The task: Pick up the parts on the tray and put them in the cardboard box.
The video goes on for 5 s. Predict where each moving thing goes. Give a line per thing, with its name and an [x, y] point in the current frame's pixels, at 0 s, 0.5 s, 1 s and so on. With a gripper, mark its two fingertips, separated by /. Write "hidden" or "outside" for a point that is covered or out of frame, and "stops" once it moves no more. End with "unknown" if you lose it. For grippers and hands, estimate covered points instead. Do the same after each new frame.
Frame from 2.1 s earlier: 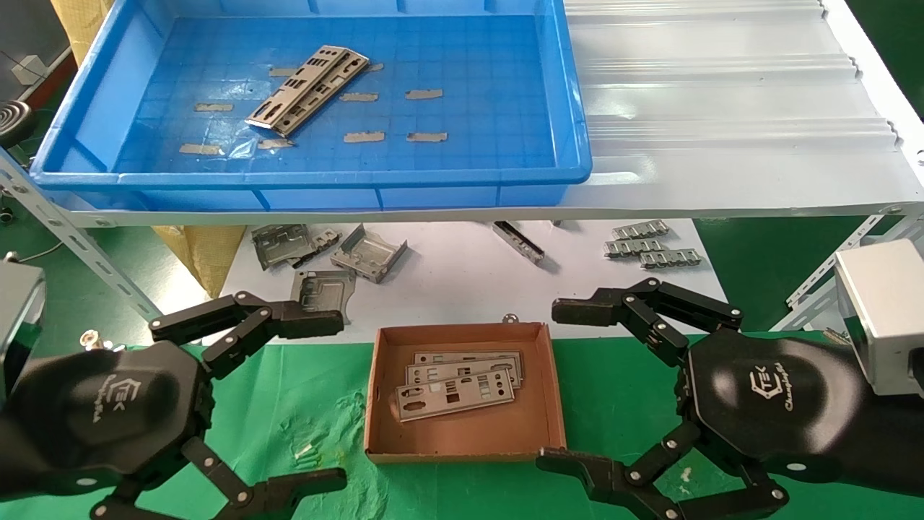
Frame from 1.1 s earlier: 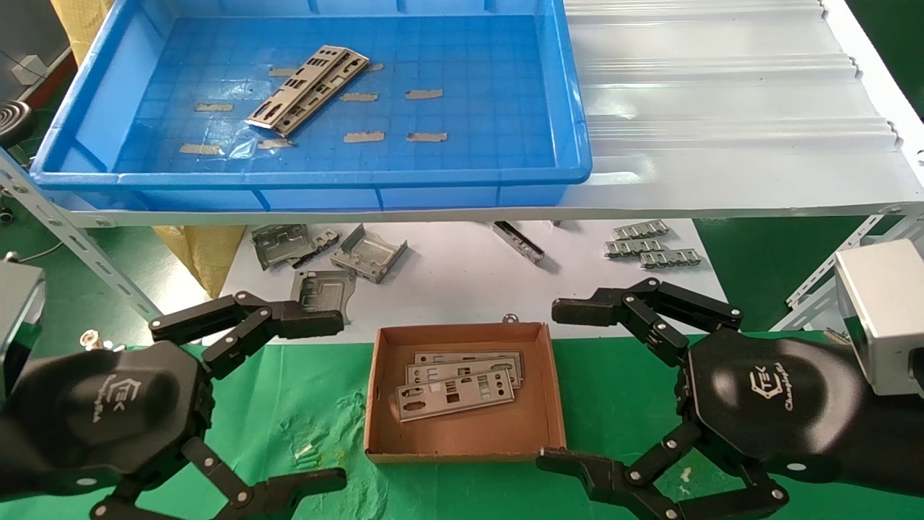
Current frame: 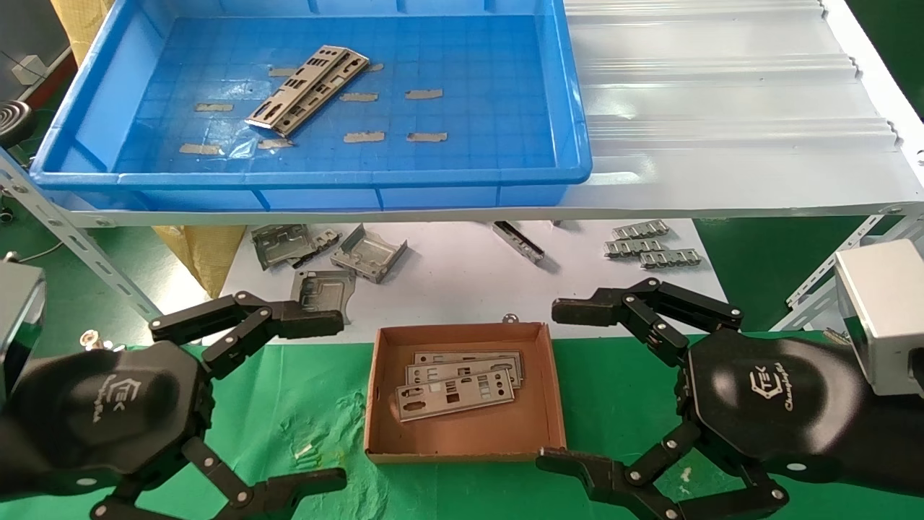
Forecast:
metal plate with port cutouts: [297, 87] [297, 87] [297, 87] [297, 87] [297, 87] [297, 87] [297, 87] [297, 87] [296, 88] [278, 82] [279, 81]
robot's left gripper: [334, 464]/[333, 339] [334, 464]/[333, 339] [334, 464]/[333, 339] [334, 464]/[333, 339] [334, 464]/[333, 339] [339, 393]/[331, 281] [358, 144]/[326, 86] [364, 58]/[318, 33] [354, 79]/[307, 58] [336, 76]/[290, 58] [327, 58]/[293, 45]
robot's right gripper: [546, 464]/[551, 314] [546, 464]/[551, 315] [538, 451]/[544, 322] [524, 416]/[528, 345] [520, 390]/[521, 368] [520, 382]/[520, 375] [520, 382]/[520, 375] [520, 382]/[520, 375] [520, 383]/[520, 374] [521, 400]/[524, 359] [530, 435]/[536, 332]

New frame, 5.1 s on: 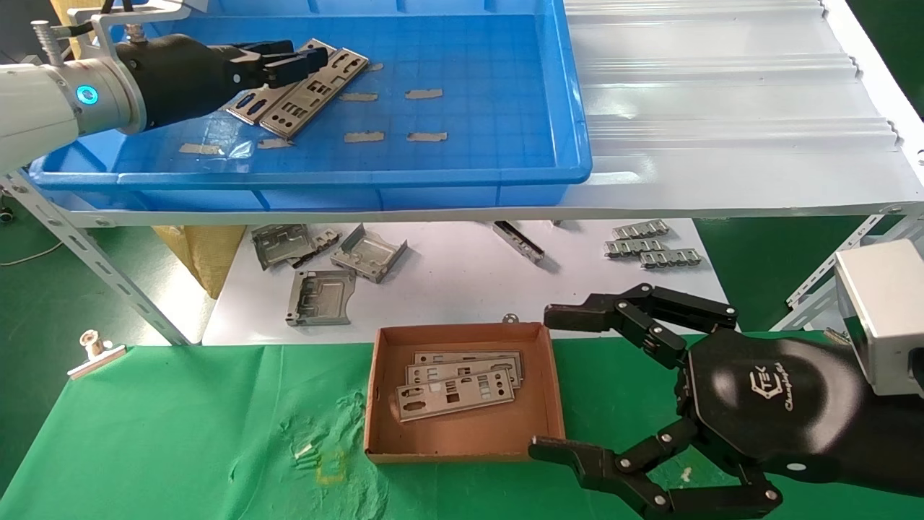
metal plate with port cutouts: [280, 81] [282, 81] [276, 82] [273, 83] [274, 83] [274, 84] [274, 84] [274, 84] [274, 78] [280, 49] [311, 76]
robot's left gripper: [325, 55]/[293, 44] [315, 58]/[288, 45] [303, 60]/[261, 42] [298, 58]/[245, 36] [309, 51]/[256, 33] [317, 60]/[266, 43] [308, 58]/[257, 42] [305, 62]/[266, 48] [302, 56]/[280, 49] [299, 7]/[279, 0] outside
robot's right gripper: [532, 439]/[538, 329] [544, 461]/[550, 316] stops

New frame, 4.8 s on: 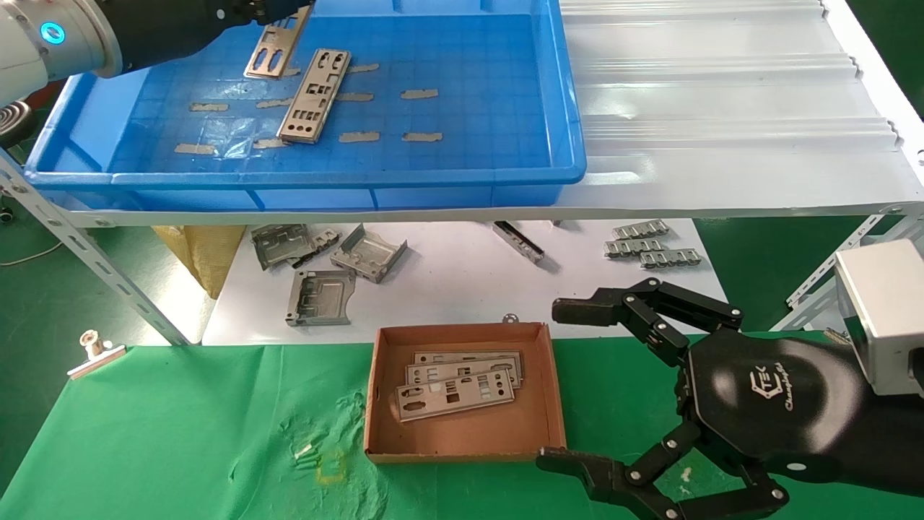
metal plate with port cutouts: [283, 32] [354, 141] [424, 251] [456, 371] [456, 378] [457, 383] [465, 385] [479, 406] stops
robot's left gripper: outside [412, 29]/[396, 14] [478, 191]/[472, 164] [496, 386]/[499, 356] [494, 414]/[496, 389] [492, 390]/[493, 367] [499, 395]/[502, 359] [501, 401]/[500, 342] [508, 392]/[497, 323] [496, 381]/[482, 311] [458, 365]/[442, 292]

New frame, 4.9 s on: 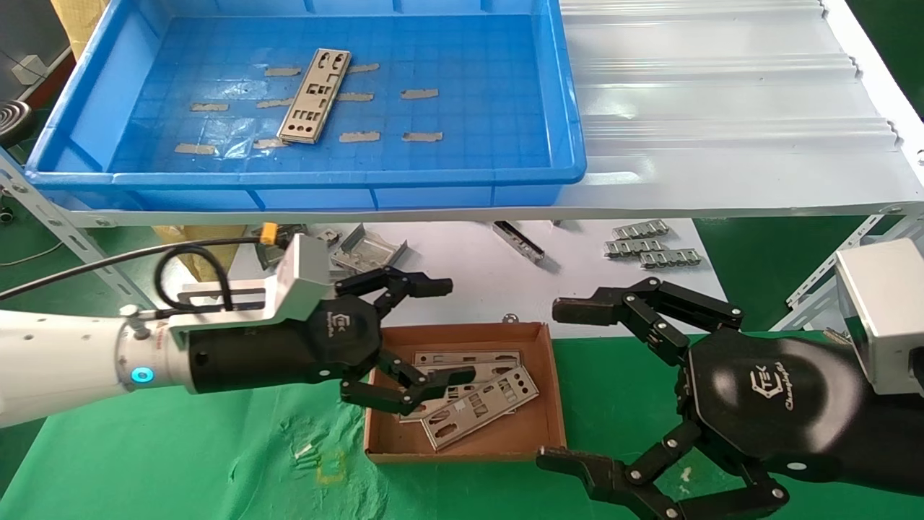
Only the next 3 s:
robot's left gripper: [467, 367]/[451, 295] [419, 367]/[404, 287] [366, 405]/[357, 304] [331, 473]/[332, 343] [332, 469]/[332, 341] stops

